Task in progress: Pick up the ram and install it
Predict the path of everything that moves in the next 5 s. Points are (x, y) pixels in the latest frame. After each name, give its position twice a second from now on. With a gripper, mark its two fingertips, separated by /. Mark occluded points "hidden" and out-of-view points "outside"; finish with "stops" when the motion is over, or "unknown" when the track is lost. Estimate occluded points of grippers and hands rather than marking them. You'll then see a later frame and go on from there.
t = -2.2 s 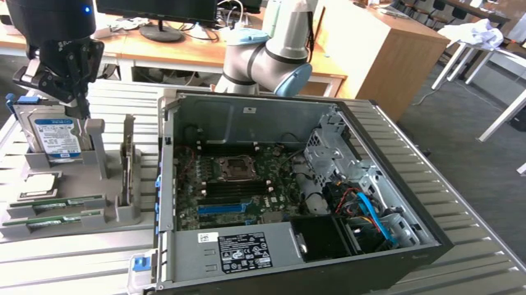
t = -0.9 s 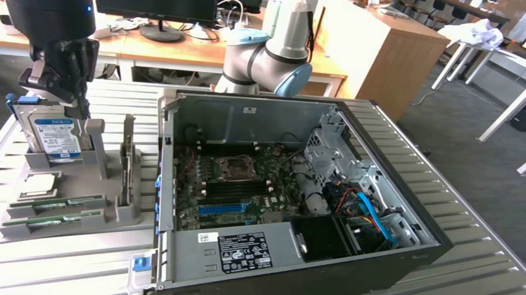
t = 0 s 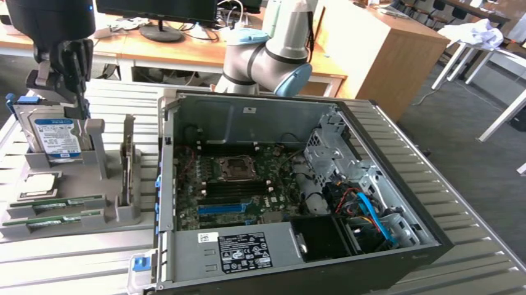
gripper: (77, 117)/(77, 117) (77, 117)/(77, 117) (77, 117)/(77, 117) (79, 115)/(76, 120) (80, 112)/(74, 123) (80, 112)/(74, 123) (80, 113)/(74, 124) (81, 115)/(74, 126) (81, 117)/(74, 128) stops

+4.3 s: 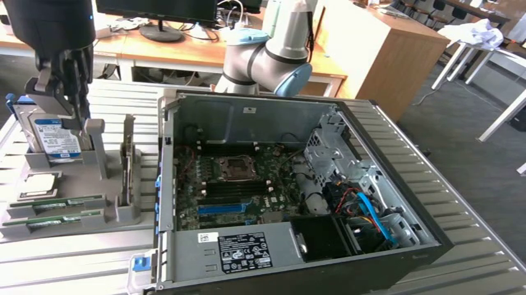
gripper: (81, 118)/(74, 129) (81, 119)/(75, 131) (81, 121)/(75, 132) (82, 122)/(75, 134) (82, 124)/(75, 135) (82, 125)/(76, 137) (82, 127)/(76, 138) (83, 128)/(77, 139) stops

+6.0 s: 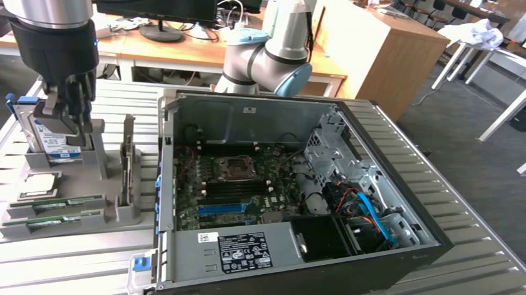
gripper: (84, 134)/(78, 145) (84, 135)/(78, 146) (85, 136)/(79, 147) (85, 137)/(79, 149) (85, 138)/(79, 150) (85, 139)/(80, 151) (86, 140)/(80, 152) (86, 141)/(80, 153) (86, 143)/(80, 154) (86, 144)/(80, 156) (84, 146)/(78, 158)

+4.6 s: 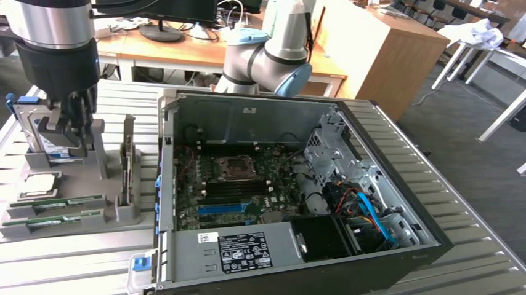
gripper: (86, 145)/(80, 157) (83, 146)/(78, 158) (81, 148)/(75, 160) (79, 149)/(73, 161) (76, 150)/(70, 162) (73, 151)/(67, 163) (70, 152)/(64, 164) (68, 153)/(61, 166) (65, 156)/(58, 168) stops

